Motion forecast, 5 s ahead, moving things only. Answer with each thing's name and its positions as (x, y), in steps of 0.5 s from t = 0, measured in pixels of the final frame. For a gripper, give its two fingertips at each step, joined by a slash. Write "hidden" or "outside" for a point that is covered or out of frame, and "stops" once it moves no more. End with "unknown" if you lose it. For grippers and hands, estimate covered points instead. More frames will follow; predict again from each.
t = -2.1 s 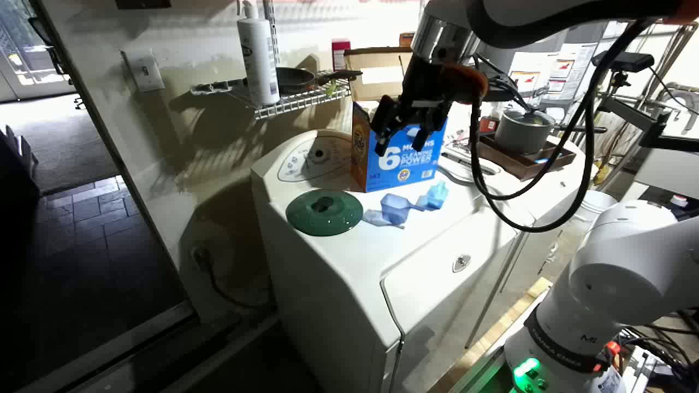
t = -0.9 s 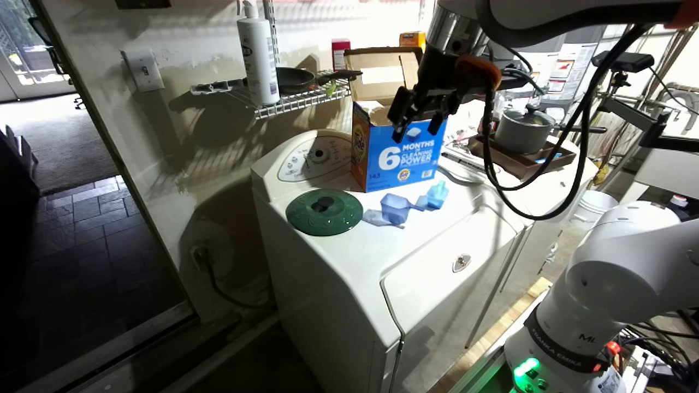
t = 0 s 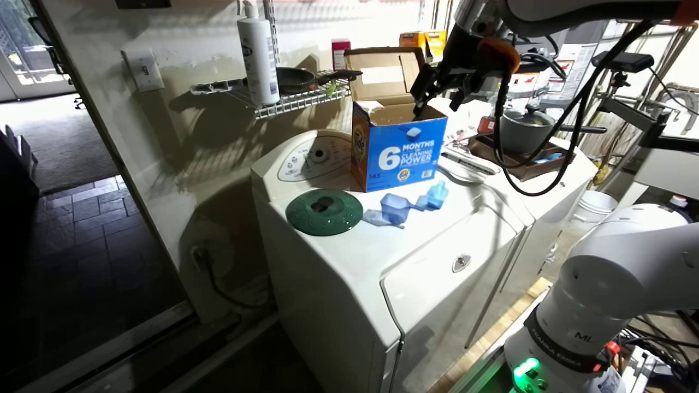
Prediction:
gripper: (452, 108)/(419, 113) (466, 84)/(437, 81) (462, 102)/(442, 93) (477, 115)/(460, 103) (476, 116)/(459, 104) (481, 127)/(468, 116) (479, 137)/(470, 125) (483, 146)/(479, 134) (490, 153)/(487, 140) (494, 162)/(489, 149) (493, 162)/(488, 149)

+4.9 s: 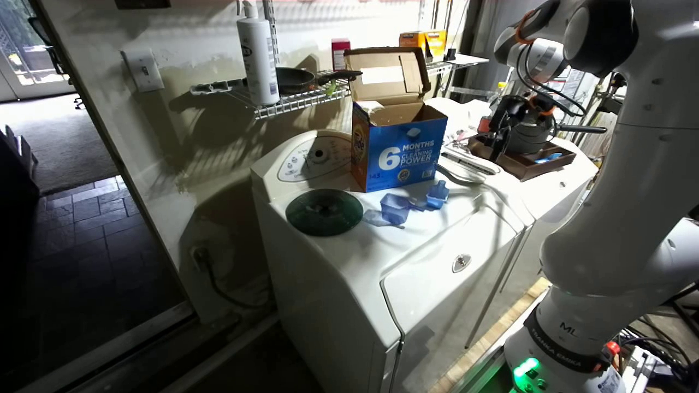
gripper: (493, 162)/(489, 149) (487, 166)/(483, 153) (479, 171)/(475, 160) (472, 181)/(469, 171) (465, 181)/(463, 171) (456, 182)/(454, 172) (449, 185)/(448, 175) (444, 187)/(443, 178) (443, 189)/(442, 183) stops

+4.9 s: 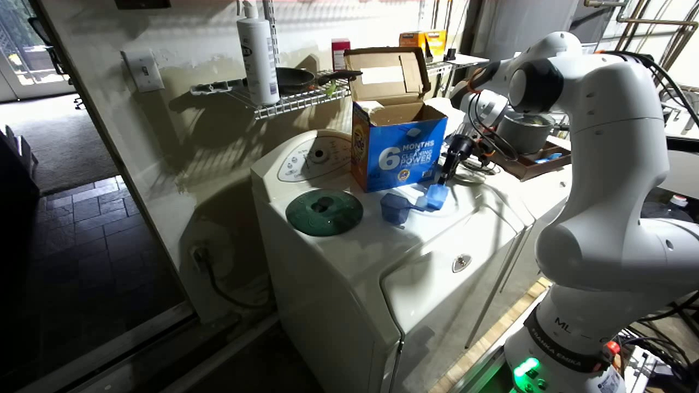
light blue plastic scoop: (437, 195) (437, 193) (438, 190) (436, 187) (434, 180) (433, 179) (430, 182) (429, 175) (423, 169) (416, 172) (411, 175)
gripper: (442, 188)/(441, 186) (439, 184)/(439, 184) (440, 181)/(440, 180) (438, 177)/(438, 176) (435, 170)/(435, 169) (435, 168)/(435, 167) (433, 171)/(433, 170) (434, 162)/(435, 161) (431, 157)/(431, 156) (422, 159)/(422, 159) (416, 161)/(416, 161)

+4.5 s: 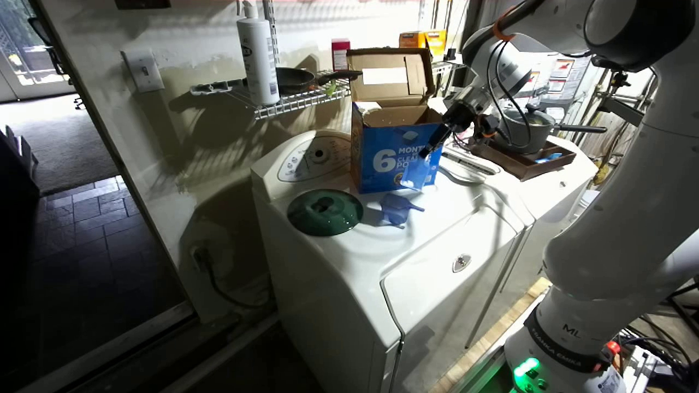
light blue plastic scoop: (416, 171) (411, 174) (406, 177) (401, 180) (401, 183) (401, 185) (401, 187) (403, 188) (402, 189) stops
gripper: (422, 159)/(423, 159) (416, 161)/(416, 161) (411, 164)/(412, 163) (407, 165)/(408, 165) (405, 167)/(405, 167) (405, 170)/(406, 171) (409, 171)/(410, 172) (411, 171)/(412, 172) (409, 172)/(410, 173) stops

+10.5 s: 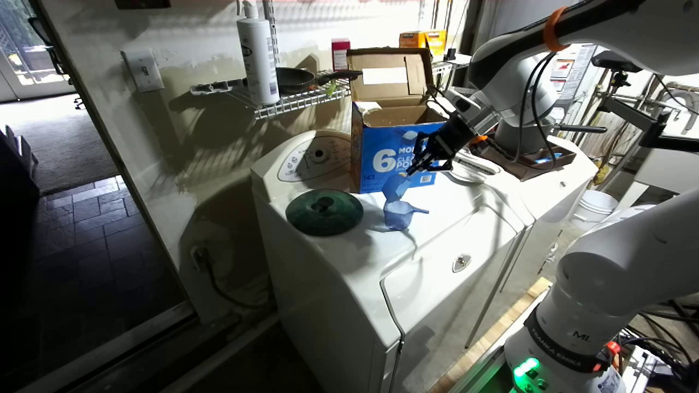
light blue plastic scoop: (396, 186) (397, 183) (398, 181) (398, 181) (398, 180) (399, 179) (399, 178) (399, 171) (400, 156) (401, 141) (403, 130)
gripper: (409, 174)/(410, 176) (410, 171)/(411, 173) (410, 170)/(412, 172) (411, 171)/(413, 172) (412, 169)/(413, 171) (412, 168)/(413, 170) (413, 168)/(414, 170) (414, 167)/(416, 169) (415, 156)/(416, 158) (417, 130)/(418, 132) (418, 118)/(419, 119)

